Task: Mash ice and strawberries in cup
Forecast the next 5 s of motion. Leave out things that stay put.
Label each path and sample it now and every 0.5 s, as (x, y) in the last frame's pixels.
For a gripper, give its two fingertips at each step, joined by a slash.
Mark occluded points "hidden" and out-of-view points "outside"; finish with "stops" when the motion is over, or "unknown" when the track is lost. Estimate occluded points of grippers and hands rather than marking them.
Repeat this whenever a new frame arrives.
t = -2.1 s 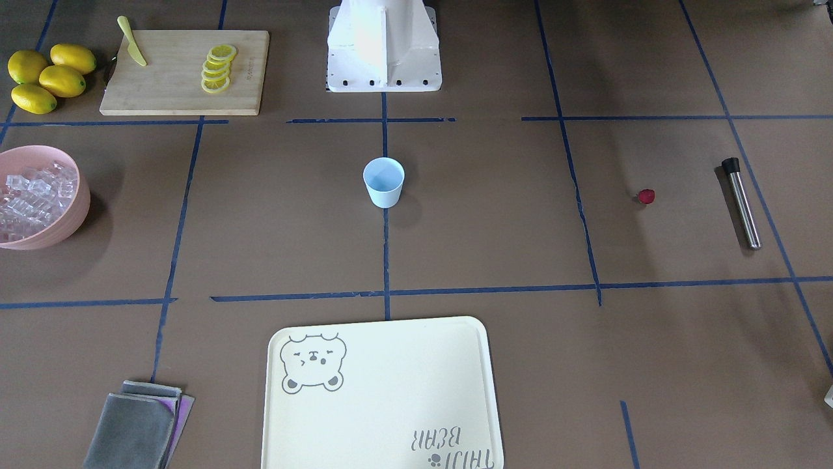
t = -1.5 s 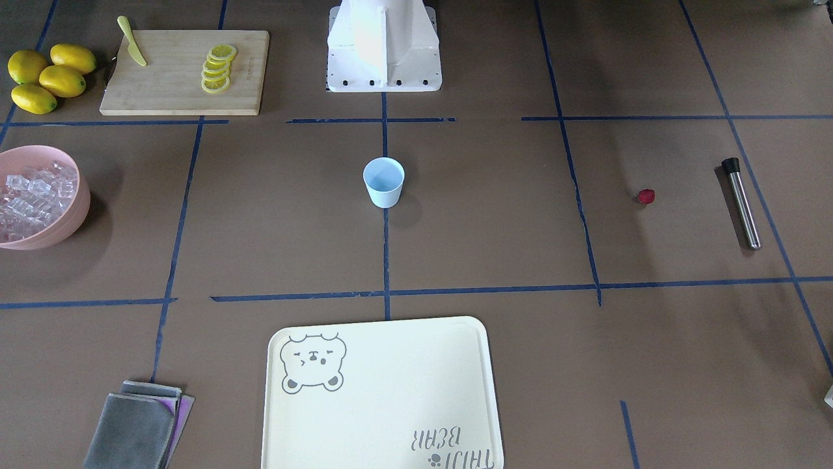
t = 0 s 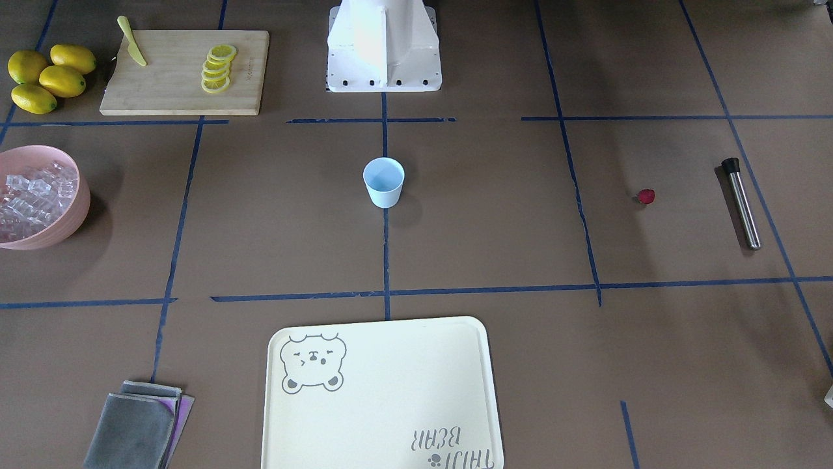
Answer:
robot's right gripper: outside outside outside (1, 155)/outside (10, 161)/outside (21, 163)/outside (30, 171)/outside (31, 176)/(1, 180) (31, 175)/(1, 180) (32, 177)/(4, 181) (36, 177)/(11, 181)

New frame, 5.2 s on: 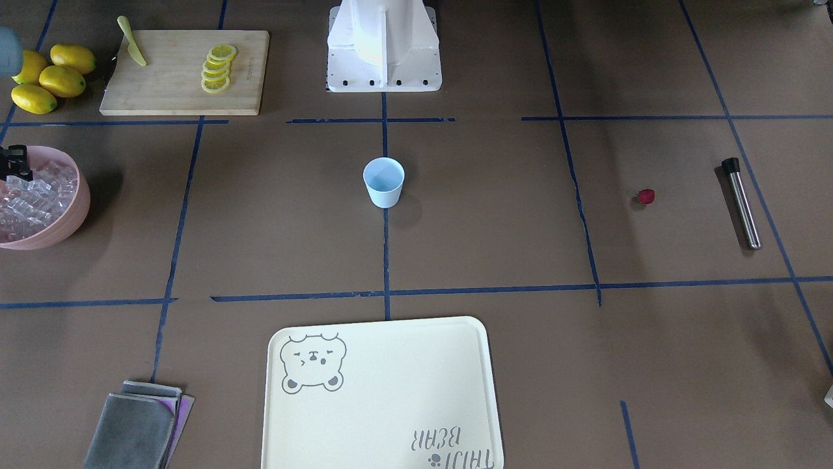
clear ice cube: (16, 182) hidden hidden (86, 186) (203, 176) (307, 168) (337, 168) (366, 168) (383, 168) hidden hidden
robot's right gripper: (35, 178)/(14, 181) (21, 175)/(7, 177) outside (48, 183)/(32, 185) (229, 171)/(214, 172) (350, 156)/(337, 156) (383, 158)/(370, 158) (390, 159)/(377, 159) (392, 158)/(377, 158) (403, 156)/(367, 156) (410, 152)/(363, 152)

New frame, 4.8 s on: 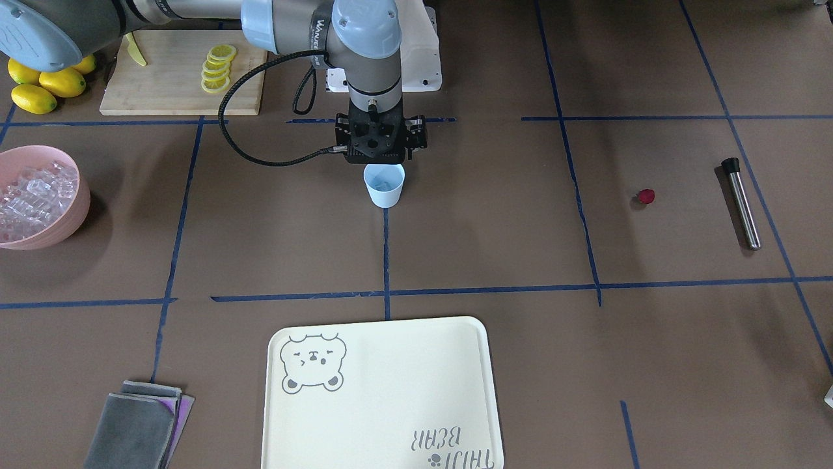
robot's right gripper: (408, 154)/(362, 154) (412, 149)/(365, 150) (365, 159)/(315, 159) (250, 134)/(196, 139) (136, 132)/(78, 139) (72, 146)/(17, 155) (54, 162)/outside (51, 173)/(3, 176) (55, 184)/(13, 186) (59, 184)/(20, 187) (63, 187)/(26, 190)

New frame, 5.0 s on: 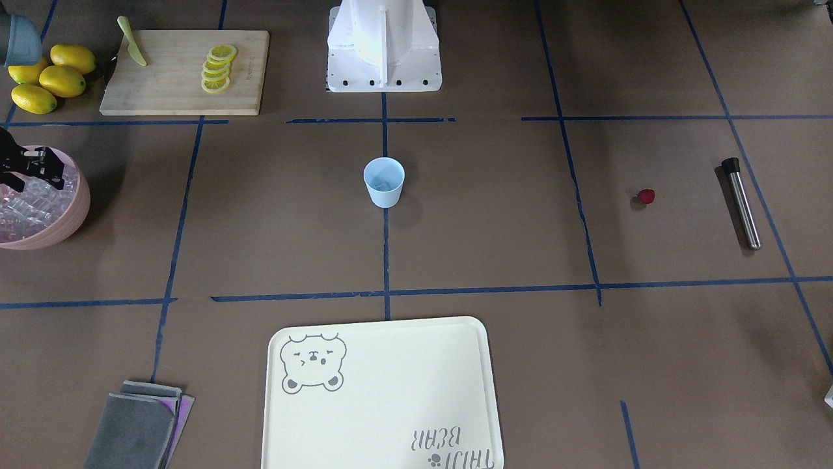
clear ice cube: (39, 188) (39, 188) (37, 187) (50, 184) (126, 170) (202, 157) (265, 155) (321, 159) (377, 164) hidden hidden
robot's right gripper: (63, 187)/(26, 190) (63, 188)/(26, 191) (60, 187)/(25, 190) (51, 187)/(37, 188) (63, 161)/(48, 162) (187, 154)/(171, 155) (331, 152)/(317, 152) (390, 160)/(377, 160) (392, 159)/(380, 159) (396, 159)/(372, 159) (409, 154)/(362, 155)

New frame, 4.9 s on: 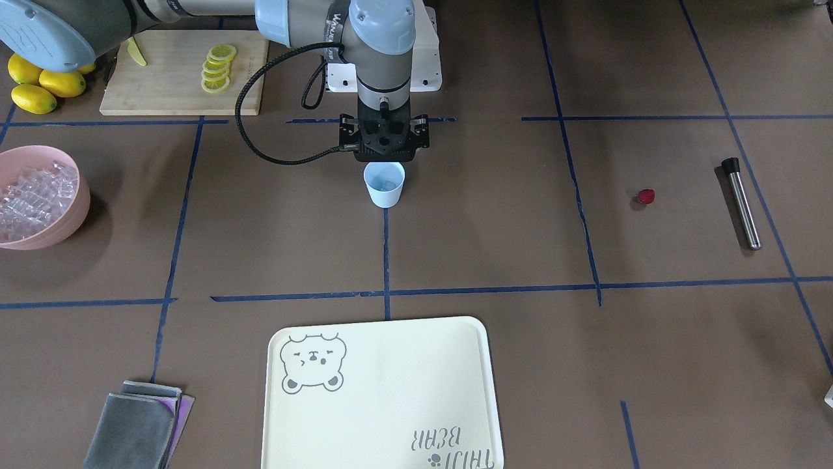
robot's right gripper: (409, 155)/(362, 155) (393, 154)/(343, 155) (268, 150)/(211, 152) (106, 157)/(42, 157) (34, 184)/outside (25, 191)/outside (25, 197)/outside (40, 201)/outside (40, 204)/outside (40, 207)/outside (41, 207)/(2, 205)

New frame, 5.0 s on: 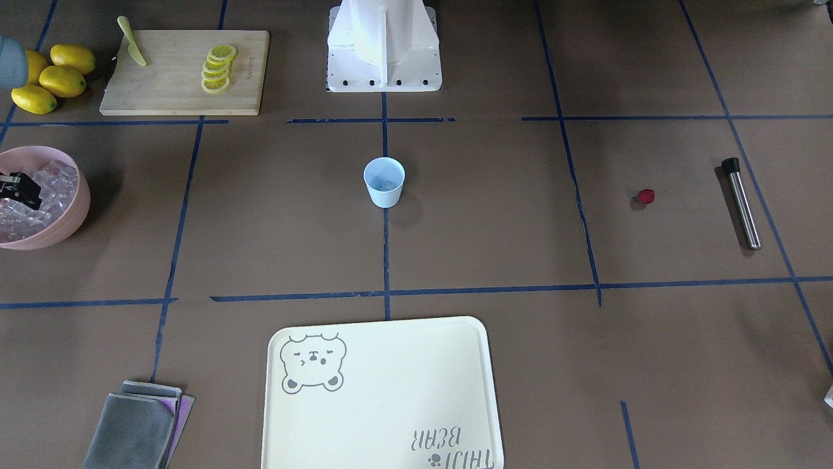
clear ice cube: (19, 207) (19, 207) (18, 204) (17, 200) (40, 196) (108, 191) (200, 180) (302, 167) (348, 167) (380, 166) (385, 166)
robot's right gripper: (41, 207)/(3, 205) (42, 208)/(6, 206) (42, 210)/(9, 208) (34, 210)/(22, 209) (32, 191)/(19, 192) (96, 192)/(82, 193) (232, 179)/(218, 179) (311, 168)/(299, 168) (368, 165)/(356, 165) (387, 163)/(376, 162) (388, 162)/(376, 162)

